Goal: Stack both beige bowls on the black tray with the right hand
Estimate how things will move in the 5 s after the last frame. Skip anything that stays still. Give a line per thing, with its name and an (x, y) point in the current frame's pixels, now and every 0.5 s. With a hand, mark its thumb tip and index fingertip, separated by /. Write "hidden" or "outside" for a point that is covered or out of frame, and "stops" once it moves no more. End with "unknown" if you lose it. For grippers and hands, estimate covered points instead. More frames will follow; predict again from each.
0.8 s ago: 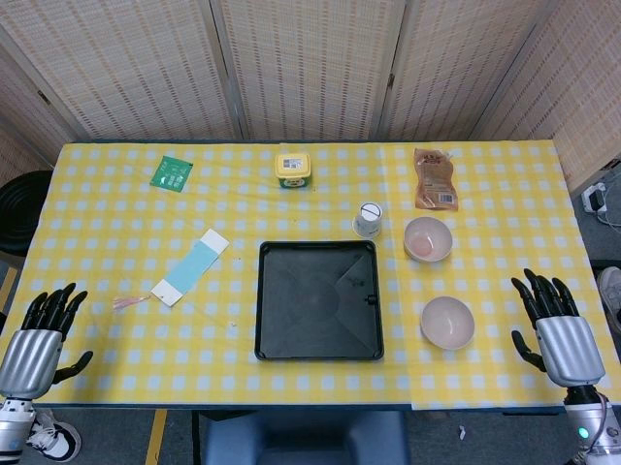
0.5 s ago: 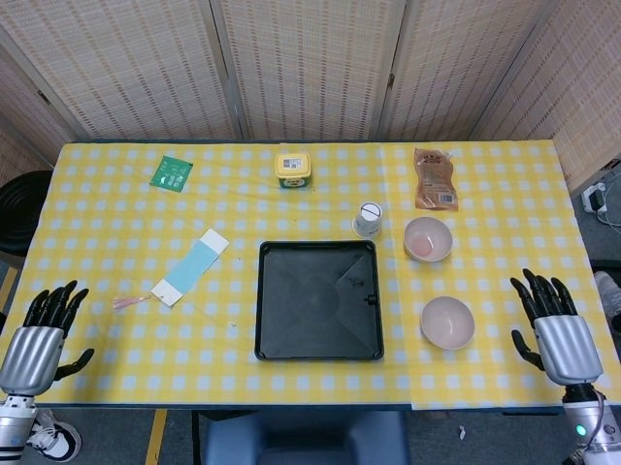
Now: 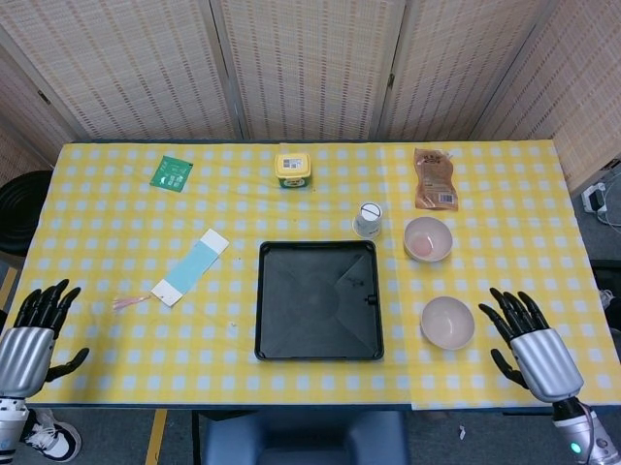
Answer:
beige bowl: (447, 323) (447, 323) (447, 323) (447, 323) (447, 318) (407, 301) (353, 288) (328, 293) (323, 294) stops
right hand: (493, 351)/(479, 305) (486, 354)/(474, 323) (478, 357)/(468, 338) (465, 351)/(458, 339) (457, 347)/(455, 340) (420, 329)/(419, 324) (375, 314)/(370, 309) (346, 314)/(343, 310) (366, 312)/(340, 280) (416, 295)/(392, 257) (444, 276)/(431, 249)

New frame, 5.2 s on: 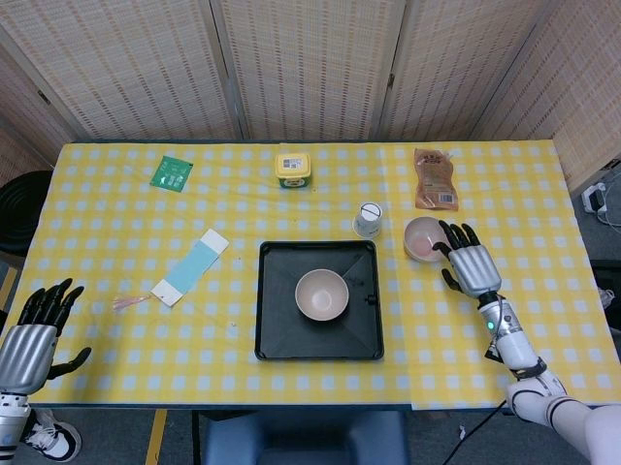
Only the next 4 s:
beige bowl: (428, 239) (420, 240) (411, 241) (374, 249) (325, 277) (319, 287) stops
right hand: (444, 270)/(433, 249) (433, 265)/(427, 255) (422, 262)/(420, 254) (391, 271)/(388, 266) (350, 298)/(344, 295) (341, 310)/(336, 305) (341, 311)/(335, 304) (350, 316)/(334, 296) (375, 326)/(341, 275)

